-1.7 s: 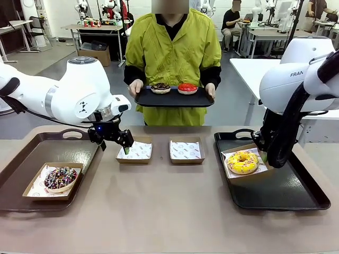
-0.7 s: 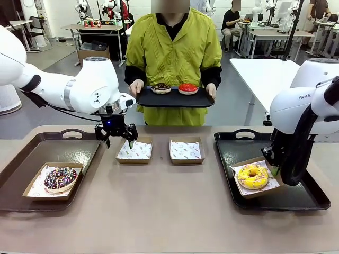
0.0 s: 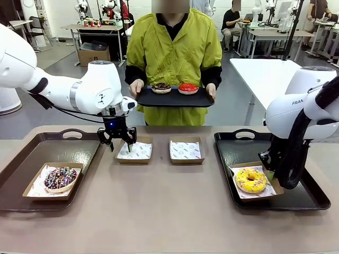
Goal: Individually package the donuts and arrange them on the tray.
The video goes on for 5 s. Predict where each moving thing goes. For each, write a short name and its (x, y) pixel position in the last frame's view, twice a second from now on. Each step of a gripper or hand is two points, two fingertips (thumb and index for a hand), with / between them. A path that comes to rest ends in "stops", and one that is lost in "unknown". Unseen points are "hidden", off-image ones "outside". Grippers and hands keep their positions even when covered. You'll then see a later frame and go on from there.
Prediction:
chocolate glazed donut: (161, 88) (161, 88) (161, 87) (162, 87) (162, 88) (162, 89) (160, 87) (153, 83) (144, 111) (145, 113) (140, 112)
red glazed donut: (188, 88) (188, 88) (188, 88) (188, 88) (189, 89) (189, 89) (190, 90) (189, 90) (189, 89) (185, 90) (179, 91)
paper-lined cardboard box: (135, 150) (135, 150) (136, 147) (137, 138) (139, 128) (140, 118) (141, 112) (141, 112) (141, 113) (141, 112) (136, 111)
small black serving tray: (175, 97) (174, 96) (175, 96) (175, 96) (176, 97) (176, 98) (176, 99) (177, 98) (177, 98) (172, 98) (165, 99)
hand on the left: (138, 92)/(136, 97) (138, 92)/(135, 97) (138, 91)/(135, 96) (139, 91)/(136, 96) (145, 92)/(148, 94) (152, 93)/(163, 92) (155, 90)/(171, 87) (149, 86)/(164, 86) (153, 108)/(148, 114) (139, 84)/(136, 91) (128, 93)/(126, 98)
hand on the right: (211, 95)/(214, 99) (210, 94)/(214, 99) (211, 94)/(214, 98) (211, 94)/(214, 98) (212, 95)/(215, 99) (212, 96)/(215, 100) (212, 97)/(215, 101) (212, 97)/(215, 101) (212, 96)/(216, 100) (207, 96)/(211, 101) (200, 96)/(204, 101)
robot's left gripper: (124, 152)/(120, 152) (122, 152)/(121, 152) (122, 151)/(122, 151) (122, 141)/(122, 141) (120, 115)/(120, 115) (124, 109)/(124, 109) stops
robot's right gripper: (283, 177)/(264, 176) (285, 177)/(261, 176) (290, 175)/(262, 173) (301, 165)/(276, 153) outside/(330, 134) outside outside stops

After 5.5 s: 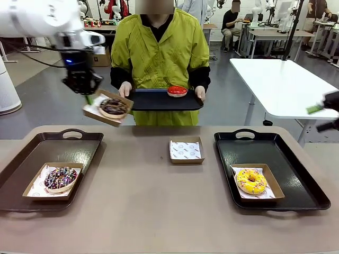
chocolate glazed donut: (113, 108) (71, 110) (52, 128) (52, 129) (51, 130) (51, 134) (52, 138) (51, 138) (52, 138) (54, 141) (56, 146)
red glazed donut: (177, 92) (177, 92) (183, 91) (187, 90) stops
paper-lined cardboard box: (108, 108) (64, 109) (46, 126) (45, 128) (44, 129) (44, 133) (45, 137) (45, 137) (46, 137) (48, 141) (50, 145)
small black serving tray: (164, 99) (164, 99) (169, 98) (173, 97) stops
hand on the left: (127, 96)/(124, 99) (128, 95)/(124, 99) (133, 94)/(130, 98) (137, 93)/(134, 97) stops
hand on the right: (199, 97)/(203, 101) (200, 97)/(203, 101) (206, 96)/(209, 101) (209, 96)/(212, 100) stops
robot's left gripper: (95, 105)/(95, 105) (47, 106)/(46, 106) (27, 124)/(27, 124) (27, 126)/(27, 126) (27, 126)/(27, 126) (24, 131)/(24, 131) (28, 137)/(28, 137) (28, 135)/(28, 135) (28, 135)/(28, 135) (32, 139)/(31, 139) (39, 141)/(28, 141)
robot's right gripper: (322, 133)/(313, 115) (266, 125)/(247, 114) (244, 136)/(224, 129) (244, 136)/(224, 129) (243, 136)/(223, 130) (227, 140)/(206, 138) (211, 142)/(190, 142) (208, 149)/(187, 149) (205, 150)/(193, 150) (203, 150)/(194, 150) (198, 150)/(198, 150)

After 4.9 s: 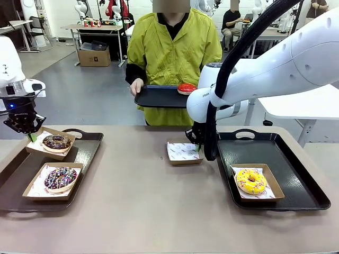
red glazed donut: (186, 89) (187, 89) (186, 88) (186, 87) (184, 88) (181, 89) (175, 80) (180, 96) (185, 107) (188, 111) (200, 93)
paper-lined cardboard box: (51, 143) (50, 147) (50, 150) stops
paper-lined cardboard box: (185, 151) (185, 151) (185, 151) (184, 134) (187, 113) (190, 106) (191, 110) (191, 111) (191, 111) (191, 112) (203, 94)
small black serving tray: (173, 96) (173, 96) (173, 96) (172, 95) (170, 96) (168, 100) (167, 97) (171, 98) (171, 99) (165, 99) (159, 99)
hand on the left: (138, 92)/(135, 97) (137, 92)/(134, 97) (137, 91)/(134, 96) (138, 87)/(131, 98) (158, 78)/(157, 83) (182, 91)/(193, 91) (173, 83)/(188, 81) (173, 103)/(191, 97) (165, 92)/(178, 89) (142, 93)/(144, 94) (124, 97)/(121, 100)
hand on the right: (209, 95)/(212, 99) (209, 95)/(212, 99) (209, 95)/(212, 99) (208, 94)/(211, 99) (206, 95)/(209, 99) (203, 97)/(206, 102) (203, 95)/(206, 99) (205, 95)/(208, 99) (205, 95)/(208, 99) (201, 95)/(204, 100) (195, 96)/(199, 101)
robot's left gripper: (36, 141)/(31, 141) (40, 140)/(29, 141) (44, 138)/(24, 139) (37, 119)/(16, 130) outside outside outside stops
robot's right gripper: (199, 150)/(197, 150) (198, 150)/(198, 150) (198, 150)/(198, 150) (197, 136)/(197, 136) (203, 108)/(203, 108) (207, 104)/(206, 104) (208, 109)/(208, 109) (207, 110)/(207, 109) (207, 109)/(207, 109) (207, 109)/(207, 109) (211, 99)/(211, 99)

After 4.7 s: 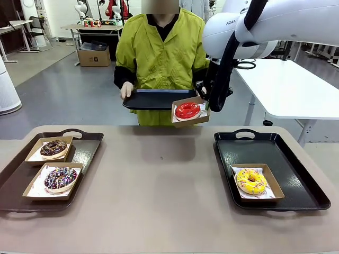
red glazed donut: (188, 111) (208, 80) (246, 95) (270, 111) (272, 116) (266, 126) (258, 141) (255, 145) (252, 145) (251, 146) (251, 149)
paper-lined cardboard box: (191, 112) (211, 81) (251, 95) (276, 110) (278, 116) (272, 126) (261, 140) (258, 143) (256, 144) (255, 145) (255, 148)
small black serving tray: (162, 99) (156, 99) (161, 99) (173, 97) (197, 90) (220, 80) (234, 76) (259, 83) (276, 92) (285, 97) (286, 97)
hand on the left: (128, 96)/(125, 100) (121, 97)/(118, 101) (125, 97)/(122, 102) (139, 97)/(138, 103) (170, 93)/(170, 99) (204, 84)/(205, 90) (235, 83)/(237, 87) (267, 92)/(269, 96) (287, 102)/(291, 107) (294, 107)/(299, 112) (293, 107)/(299, 112)
hand on the right: (198, 95)/(202, 100) (193, 96)/(197, 101) (197, 95)/(201, 99) (205, 90)/(209, 93) (219, 80)/(225, 82) (229, 70)/(235, 70) (231, 66)/(239, 65) (247, 72)/(254, 70) (257, 80)/(264, 78) (260, 85)/(268, 83) (260, 85)/(270, 83)
robot's right gripper: (207, 109)/(207, 109) (227, 82)/(227, 82) (279, 87)/(279, 87) (297, 112)/(297, 112) (297, 112)/(297, 112) (289, 122)/(289, 122) (278, 135)/(278, 135) (274, 140)/(274, 140) (270, 140)/(270, 140) (276, 141)/(263, 140) (276, 142)/(262, 140)

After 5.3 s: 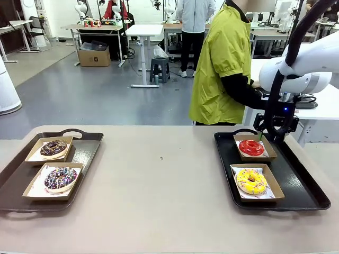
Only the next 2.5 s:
robot's right gripper: (281, 141)/(260, 139) (295, 138)/(272, 136) (338, 128)/(328, 110) outside outside outside

